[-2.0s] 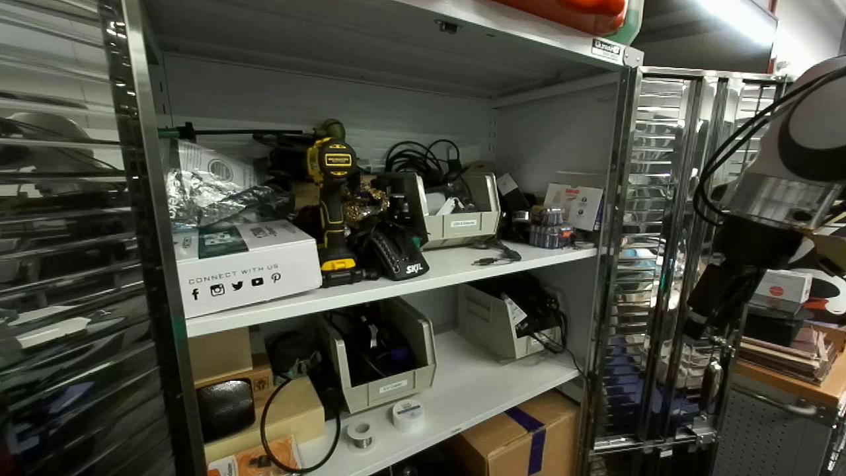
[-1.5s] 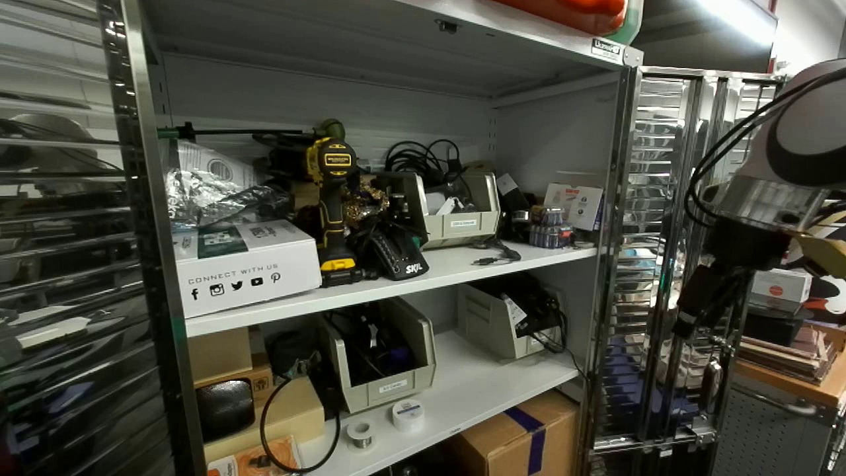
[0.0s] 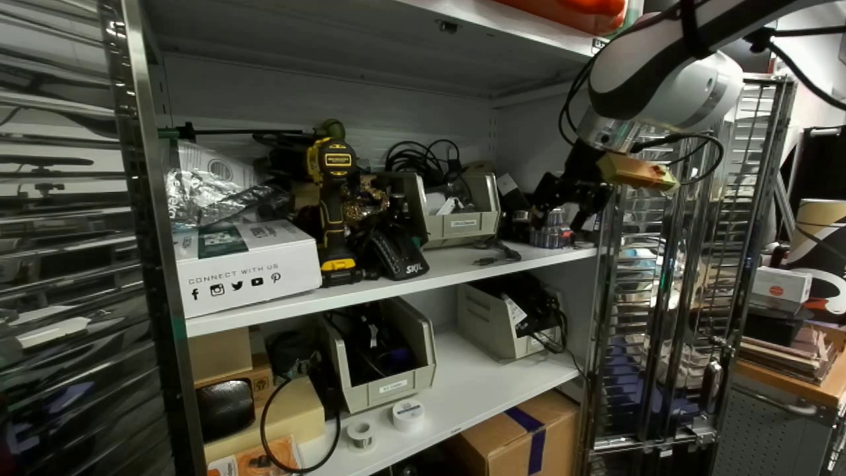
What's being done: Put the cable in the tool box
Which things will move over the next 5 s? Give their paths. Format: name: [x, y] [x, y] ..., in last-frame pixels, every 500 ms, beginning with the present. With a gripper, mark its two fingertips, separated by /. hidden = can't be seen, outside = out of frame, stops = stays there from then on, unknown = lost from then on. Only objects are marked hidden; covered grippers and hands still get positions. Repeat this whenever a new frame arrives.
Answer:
dark cable: [496, 253] [496, 253] [496, 253] [496, 253] [496, 253] [496, 253] [498, 254] [503, 256] [512, 243] [521, 227] [531, 210]
gripper: [572, 231]/[537, 230] [545, 235]/[510, 232] [538, 246]/[502, 243] [536, 256]/[500, 252] [527, 257]/[491, 253] [520, 257]/[493, 254] [515, 258]/[501, 257] [521, 260]/[508, 260] [545, 247]/[533, 247] [549, 200]/[537, 201] [560, 178]/[547, 178]

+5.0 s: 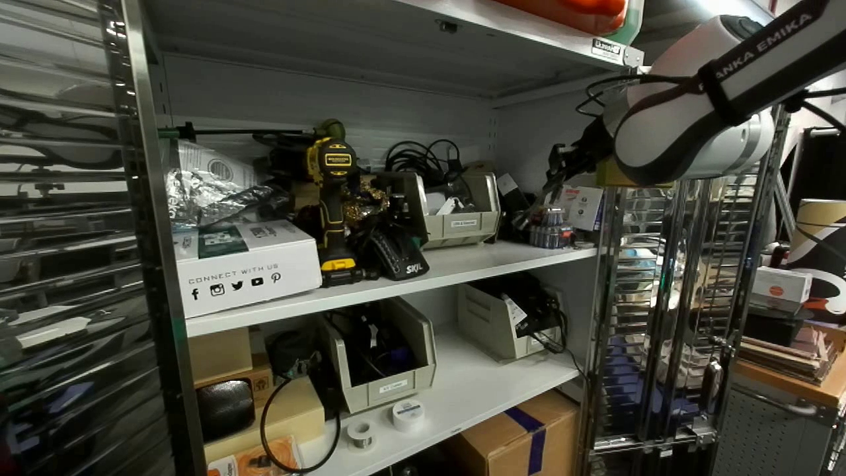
dark cable: [531, 210] [476, 204] [455, 201] [452, 200] [450, 199] [451, 203] stops
gripper: [560, 178]/[547, 178] [515, 174]/[503, 169] [488, 154]/[476, 147] [487, 157]/[477, 151] [477, 176]/[466, 170] [470, 194]/[457, 188] [473, 200]/[445, 187] [480, 187]/[451, 174] [514, 205]/[485, 195] [584, 238]/[556, 234] [645, 225]/[622, 222]

